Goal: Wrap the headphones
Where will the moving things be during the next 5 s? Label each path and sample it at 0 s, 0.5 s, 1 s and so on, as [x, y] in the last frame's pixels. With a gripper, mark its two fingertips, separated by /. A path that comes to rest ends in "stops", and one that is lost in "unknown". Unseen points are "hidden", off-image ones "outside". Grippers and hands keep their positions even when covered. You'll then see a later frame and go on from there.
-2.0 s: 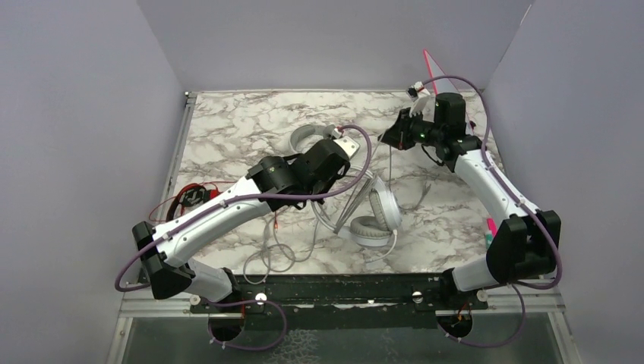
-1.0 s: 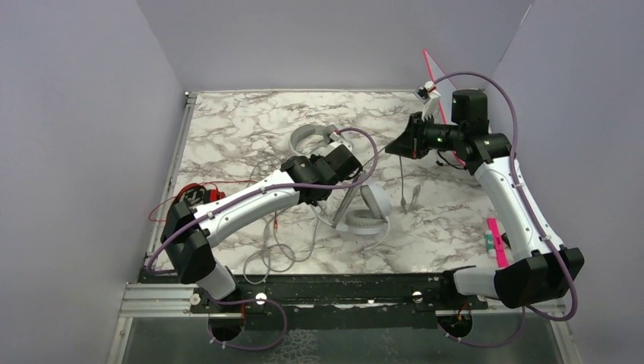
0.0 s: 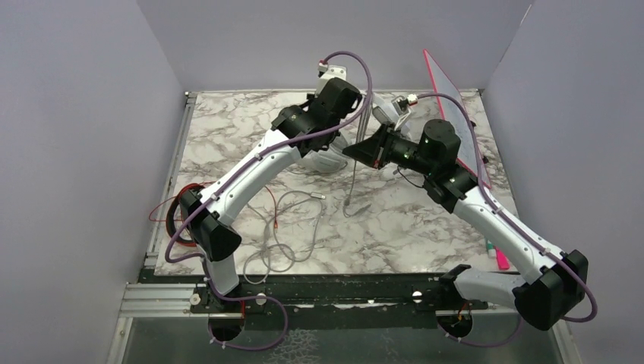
white headphones with microphone and grey cable: [370, 117] [380, 85] [376, 76] [374, 75] [371, 76] [367, 83] [358, 143] [344, 205] [342, 214] [347, 216] [353, 196]
robot's left gripper: [322, 121]/[322, 121] [323, 90]/[323, 90] [315, 77]/[315, 77] [312, 75]/[312, 75] [313, 74]/[313, 74] [306, 75]/[306, 75] [324, 109]/[324, 109] [324, 156]/[324, 156] [327, 163]/[327, 163] [329, 172]/[329, 172] [322, 150]/[322, 150]
robot's right gripper: [344, 150]/[345, 150] [338, 159]/[339, 157] [333, 169]/[350, 155] [333, 182]/[349, 164] [326, 168]/[327, 167] [351, 181]/[352, 181] [369, 165]/[369, 164] [364, 180]/[364, 180] [372, 185]/[372, 185] [374, 197]/[374, 197] [377, 178]/[378, 178]

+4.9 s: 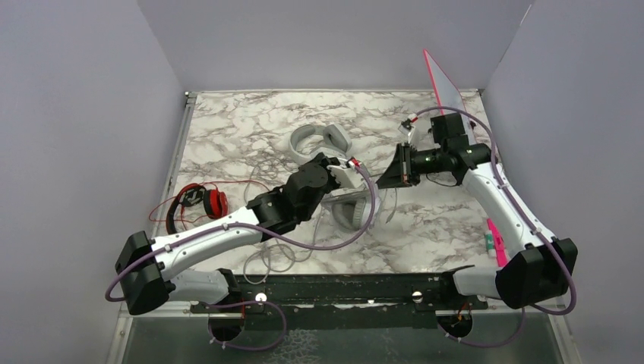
white headphones with microphone and grey cable: [350, 204] [360, 172] [367, 163] [362, 155] [364, 149] [381, 151] [364, 125] [346, 121] [316, 128] [316, 137] [318, 150]
robot's left gripper: [322, 156]/[322, 156] [331, 136]/[331, 136] [349, 130]/[349, 130] [336, 126]/[336, 126] [336, 126]/[336, 126] [336, 126]/[336, 126] [322, 121]/[322, 121] [309, 127]/[309, 127] [261, 128]/[261, 128] [266, 132]/[266, 132] [276, 141]/[276, 141]
robot's right gripper: [377, 184]/[377, 185] [382, 164]/[382, 164] [394, 163]/[396, 164] [391, 167]/[392, 168] [396, 159]/[399, 159] [400, 138]/[421, 137] [409, 121]/[435, 111] [393, 139]/[415, 132] [375, 142]/[393, 130] [345, 131]/[364, 111] [325, 129]/[343, 109]

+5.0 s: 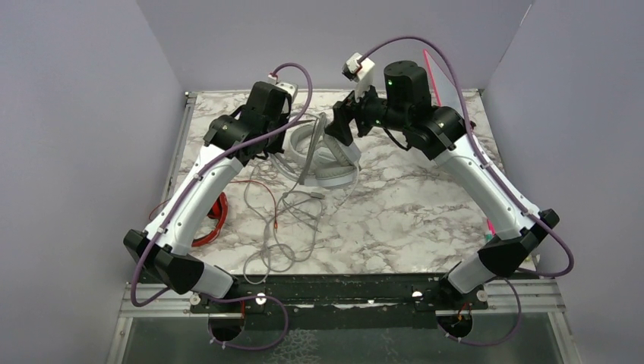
white headphones with microphone and grey cable: [318, 151] [320, 147] [319, 145] [319, 145] [321, 144] [322, 142] [327, 140] [329, 133] [351, 129] [371, 126] [377, 123]
robot's left gripper: [276, 141]/[276, 141] [276, 147]/[276, 147] [275, 154]/[275, 154] [275, 154]/[275, 154] [274, 155]/[274, 155] [276, 154]/[276, 154] [275, 156]/[288, 156] [248, 134]/[282, 134] [241, 152]/[270, 150] [268, 165]/[291, 172] [322, 188]/[337, 208]
robot's right gripper: [325, 130]/[344, 110] [375, 136]/[397, 118] [296, 204]/[302, 172] [279, 192]/[291, 163] [278, 175]/[288, 157] [280, 170]/[281, 168] [287, 181]/[288, 179] [290, 167]/[291, 165] [308, 165]/[309, 163] [329, 138]/[331, 136] [330, 134]/[332, 133]

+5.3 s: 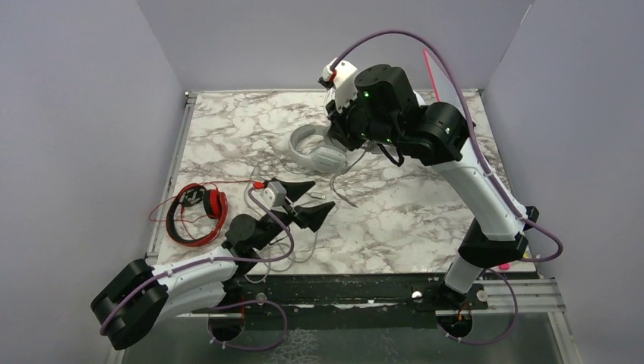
white headphones with microphone and grey cable: [377, 123] [377, 123] [377, 123] [377, 123] [377, 123] [376, 129] [381, 150] [371, 181] [366, 199] [371, 207] [379, 206]
robot's left gripper: [317, 184]/[335, 202] [336, 186]/[351, 208] [336, 178]/[351, 197] [344, 189]/[357, 209] [343, 185]/[357, 210] [350, 185]/[355, 192] [332, 190]/[332, 190] [312, 198]/[312, 198] [301, 217]/[301, 217] [302, 218]/[302, 218] [303, 207]/[303, 207]
robot's right gripper: [331, 131]/[333, 129] [330, 131]/[332, 130] [329, 131]/[330, 130] [328, 133]/[330, 131] [328, 134]/[329, 132] [325, 138]/[327, 137] [342, 159]/[343, 157] [341, 183]/[341, 183] [340, 184]/[340, 185] [344, 187]/[344, 188] [352, 184]/[352, 185]

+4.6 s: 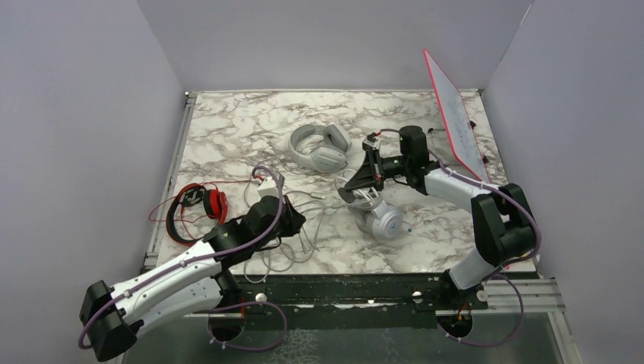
white headphones with microphone and grey cable: [372, 208] [380, 205] [379, 206] [378, 207] [378, 208] [373, 209] [362, 208] [354, 209] [355, 213] [357, 210] [367, 209]
robot's left gripper: [303, 218]/[303, 218] [303, 206]/[303, 206] [305, 209]/[305, 209] [310, 212]/[310, 212] [315, 211]/[315, 211] [315, 212]/[315, 212] [314, 208]/[314, 208] [308, 212]/[308, 212] [315, 211]/[315, 211] [324, 209]/[324, 209] [340, 208]/[340, 208]
robot's right gripper: [346, 187]/[347, 188] [351, 181]/[352, 183] [357, 173]/[360, 177] [356, 174]/[368, 177] [350, 177]/[377, 174] [370, 182]/[387, 177] [366, 182]/[370, 180] [353, 191]/[356, 190] [363, 195]/[367, 195] [375, 192]/[381, 190] [383, 176]/[403, 170]

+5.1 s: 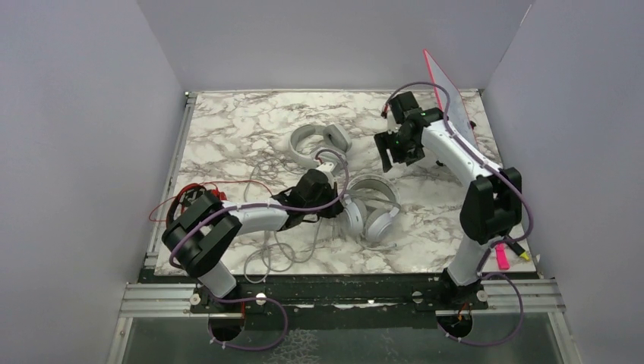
white headphones with microphone and grey cable: [370, 209] [383, 216] [380, 216] [376, 214] [376, 215] [378, 215] [386, 214] [407, 219] [417, 224] stops
robot's left gripper: [344, 210]/[344, 210] [355, 219]/[355, 219] [348, 209]/[348, 209] [344, 217]/[346, 217] [333, 213]/[348, 217] [307, 208]/[325, 213] [298, 211]/[317, 216] [298, 207]/[317, 212] [293, 190]/[315, 195] [290, 179]/[318, 185] [289, 178]/[317, 182]
robot's right gripper: [384, 171]/[406, 165] [360, 188]/[379, 185] [349, 198]/[367, 196] [347, 200]/[363, 197] [344, 203]/[363, 198] [341, 209]/[362, 201] [354, 211]/[360, 208] [377, 217]/[384, 213] [378, 218]/[400, 210] [339, 140]/[366, 132] [325, 143]/[346, 132]

